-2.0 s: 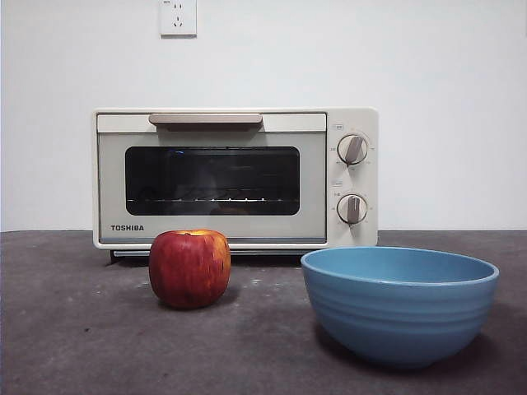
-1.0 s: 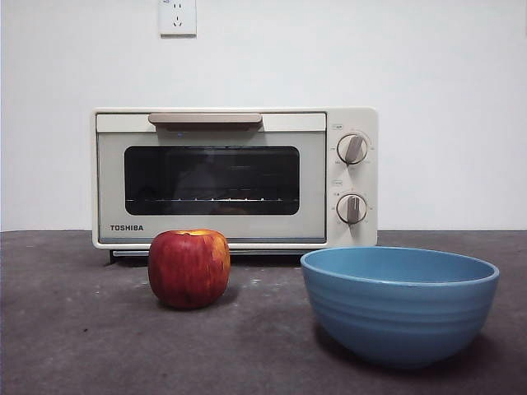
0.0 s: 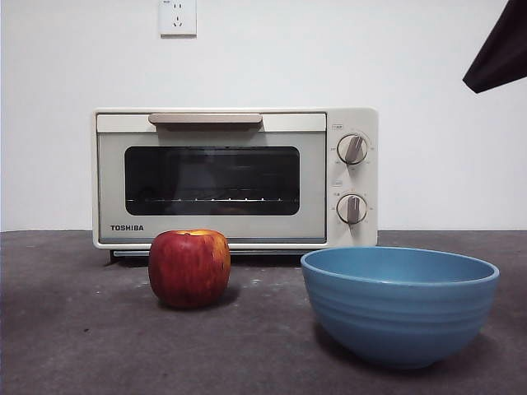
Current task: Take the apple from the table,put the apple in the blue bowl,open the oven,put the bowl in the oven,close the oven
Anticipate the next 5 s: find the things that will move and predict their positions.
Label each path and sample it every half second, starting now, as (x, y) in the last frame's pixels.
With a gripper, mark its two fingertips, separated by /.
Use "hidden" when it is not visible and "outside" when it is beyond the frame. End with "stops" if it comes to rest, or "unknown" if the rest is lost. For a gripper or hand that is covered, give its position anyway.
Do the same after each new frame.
red apple: (189, 269) (189, 269) (189, 269) (189, 269) (189, 269) (219, 242) (302, 165) (374, 221) (385, 280) (383, 290) (383, 290)
left gripper: outside outside outside outside outside outside outside outside outside (77, 70)/(81, 64) (135, 75)/(139, 70)
right gripper: (469, 86)/(525, 140) (387, 88)/(450, 143) (219, 102)/(295, 149) (138, 206)/(224, 221) (138, 272)/(226, 271) (177, 248)/(256, 241) (259, 172)/(343, 159) (321, 236)/(414, 213) (333, 254)/(418, 241) (476, 192)/(501, 185) (519, 199)/(525, 193)

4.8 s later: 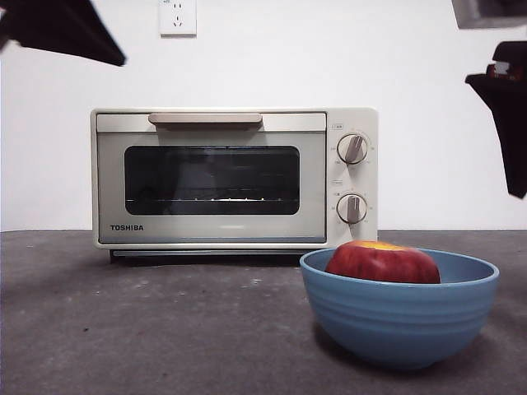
red apple: (383, 290) (383, 290) (383, 290) (383, 290) (383, 290) (383, 290) (383, 290) (383, 290) (385, 288) (347, 220) (280, 186)
blue bowl: (400, 306) (400, 306) (400, 306) (400, 306) (400, 306) (400, 306) (400, 306) (400, 306) (403, 306) (358, 235) (289, 199)
oven door with window: (212, 177) (212, 177) (212, 177) (209, 177) (199, 203) (186, 254) stops
left gripper: (122, 64)/(125, 58) (159, 93)/(163, 89) (184, 113)/(188, 110) (192, 118)/(197, 115) (192, 141)/(198, 137) (174, 154)/(181, 149) (141, 71)/(148, 65) (5, 79)/(14, 71) outside outside outside
right gripper: (519, 196)/(525, 189) (519, 203)/(525, 198) (519, 208)/(525, 204) (516, 207)/(525, 204) (509, 207)/(525, 205) (492, 205)/(525, 207) (458, 218)/(520, 224) (433, 266)/(480, 267) (459, 295)/(476, 290) (419, 217)/(436, 214) (342, 190)/(350, 194)

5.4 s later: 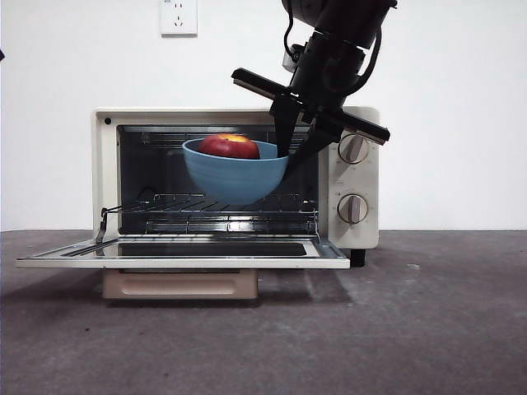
red apple: (228, 160) (244, 165) (245, 166) (229, 172) (228, 173) (228, 173) (228, 173) (228, 173) (229, 171) (232, 161) hidden
blue bowl: (236, 171) (240, 177) (243, 178) (235, 183) (235, 183) (235, 183) (235, 183) (235, 183) (236, 182) (239, 171) (240, 171)
oven door with window: (184, 258) (184, 258) (184, 258) (184, 258) (184, 258) (184, 258) (184, 258) (185, 257) (186, 255) (198, 203) (207, 184)
left gripper: (0, 60)/(3, 56) (2, 63)/(12, 53) (3, 63)/(12, 53) (3, 63)/(12, 53) (8, 65)/(17, 56) (13, 102)/(20, 94) (21, 187)/(26, 181) (41, 273)/(46, 268) (56, 272)/(61, 266) (83, 223)/(86, 218) (91, 193)/(94, 188)
right gripper: (282, 169)/(283, 179) (279, 177)/(282, 189) (283, 173)/(287, 185) (272, 167)/(281, 181) (272, 145)/(287, 156) (274, 115)/(291, 123) outside outside outside outside outside

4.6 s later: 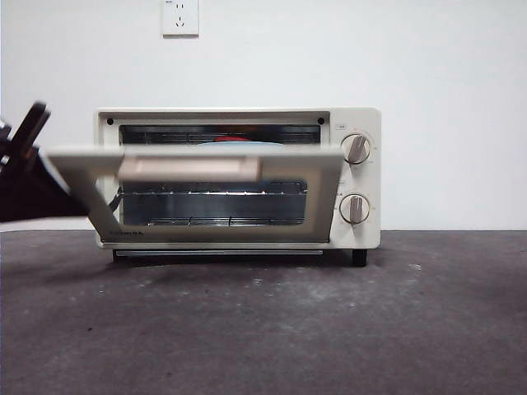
oven door with window: (200, 194) (208, 182) (212, 177) stops
left gripper: (87, 215)/(91, 210) (92, 189)/(95, 184) (93, 168)/(96, 162) (82, 115)/(87, 108) (48, 65)/(54, 56) (29, 48)/(36, 39) (30, 46)/(36, 37) outside outside outside outside
right gripper: outside outside outside (394, 19)/(411, 34) (394, 18)/(404, 28) (403, 21)/(409, 27) (408, 22)/(414, 29) stops

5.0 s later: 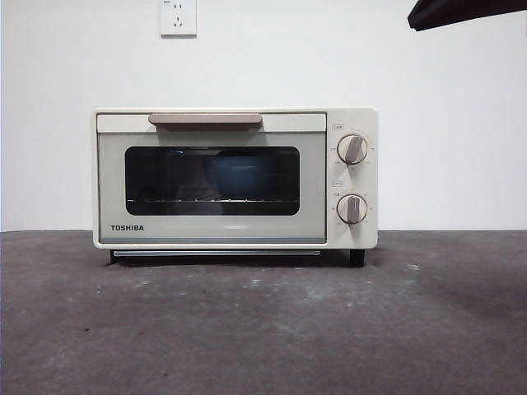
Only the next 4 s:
right gripper: (408, 22)/(414, 29) (408, 22)/(414, 29) (409, 22)/(415, 28) (423, 14)/(429, 21) outside outside outside outside outside

